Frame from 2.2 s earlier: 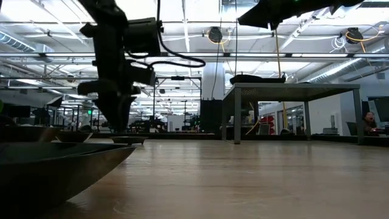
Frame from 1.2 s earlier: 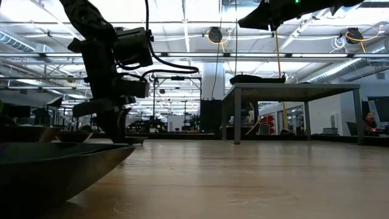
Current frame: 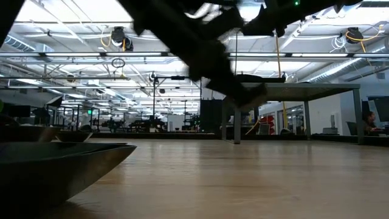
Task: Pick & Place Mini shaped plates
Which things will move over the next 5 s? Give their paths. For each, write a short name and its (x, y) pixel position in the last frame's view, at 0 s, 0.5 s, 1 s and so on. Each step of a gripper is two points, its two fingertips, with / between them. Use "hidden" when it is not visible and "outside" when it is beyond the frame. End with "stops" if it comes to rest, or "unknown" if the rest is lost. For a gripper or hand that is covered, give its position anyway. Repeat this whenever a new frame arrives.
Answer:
small black square footed plate: (250, 98) (272, 125) (270, 138) (272, 142) stops
small black angular footed plate: (92, 155) (92, 155) (92, 155) (92, 155) (92, 155) (92, 155) (151, 138) (229, 119) (250, 132) (252, 139) (257, 147)
robot's left gripper: (251, 99)/(251, 99) (272, 136)/(272, 136) (272, 131)/(278, 131) (238, 77)/(247, 69) (109, 87)/(106, 78) (83, 159)/(82, 158) (119, 153)/(119, 153) (239, 92)/(240, 91) (243, 133)/(243, 132) (236, 135)/(238, 134) (234, 116)/(247, 102)
robot's right gripper: (241, 31)/(244, 34) (246, 43)/(248, 46) (247, 46)/(249, 49) (251, 53)/(252, 55) (249, 49)/(250, 51) (249, 48)/(250, 51) (249, 48)/(250, 51) (249, 49)/(250, 51) (250, 49)/(250, 51) (250, 49)/(250, 51) (255, 43)/(253, 46)

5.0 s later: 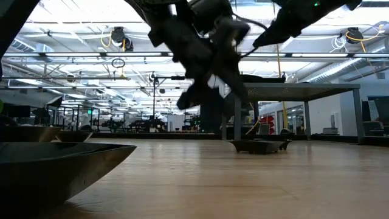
small black square footed plate: (272, 142) (272, 142) (272, 142) (272, 142) (272, 142) (271, 141) (258, 54) (286, 40) (298, 59) (303, 74) (300, 78)
robot's left gripper: (234, 116)/(247, 102) (226, 16)/outside outside outside outside stops
robot's right gripper: (255, 43)/(253, 46) (278, 66)/(272, 69) (269, 105)/(263, 105) (275, 136)/(269, 134) (275, 149)/(270, 145) (272, 146)/(272, 146) (262, 51)/(262, 51) (281, 37)/(281, 37) (292, 57)/(292, 57) (298, 72)/(298, 72) (295, 77)/(295, 77)

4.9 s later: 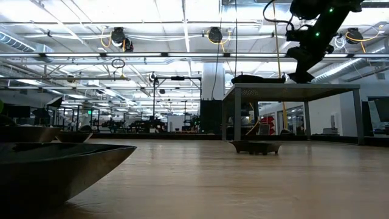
small black angular footed plate: (256, 147) (256, 147) (256, 147) (256, 147) (256, 147) (256, 147) (256, 141) (257, 109) (257, 76) (270, 61) (296, 68)
robot's right gripper: (296, 76)/(296, 76) (295, 80)/(295, 80) (289, 69)/(294, 68) (273, 52)/(272, 55) (266, 92)/(265, 97) (264, 134)/(266, 138) (263, 150)/(265, 153) (258, 138)/(258, 138) (245, 77)/(245, 77) (272, 56)/(272, 56) (301, 65)/(301, 65)

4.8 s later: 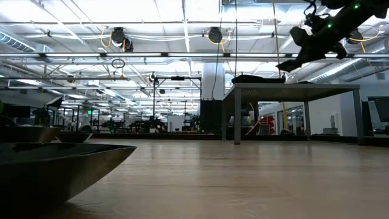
small black angular footed plate: (289, 66) (299, 73) (300, 73) (302, 72) (305, 78) stops
robot's right gripper: (293, 64)/(293, 64) (307, 70)/(307, 70) (305, 72)/(305, 72) (309, 70)/(309, 70) (307, 69)/(308, 69) (302, 66)/(308, 66) (301, 65)/(305, 67) (329, 63)/(328, 61) (309, 69)/(307, 65) (310, 77)/(307, 73) (297, 67)/(298, 66)

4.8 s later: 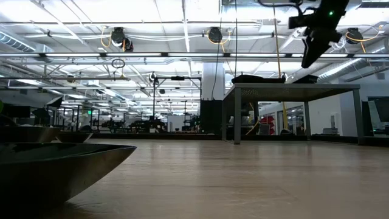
small black angular footed plate: (306, 80) (306, 80) (306, 80) (306, 80) (306, 80) (306, 80) (306, 80) (307, 80) (308, 76) (304, 74) (299, 75)
robot's right gripper: (304, 69)/(303, 68) (287, 57)/(290, 58) (297, 66)/(301, 65) (305, 74)/(308, 72) (306, 76)/(308, 73) (304, 76)/(306, 74) (309, 81)/(311, 79) (311, 83)/(312, 80) (313, 76)/(313, 76) (297, 73)/(297, 73) (302, 76)/(302, 76)

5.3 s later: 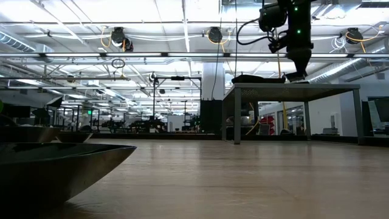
robot's right gripper: (302, 76)/(302, 76) (303, 77)/(303, 77) (305, 77)/(305, 77) (305, 78)/(305, 78) (304, 78)/(304, 78) (299, 70)/(299, 68) (243, 27)/(243, 31) outside (156, 16)/(155, 31) outside/(171, 25) outside

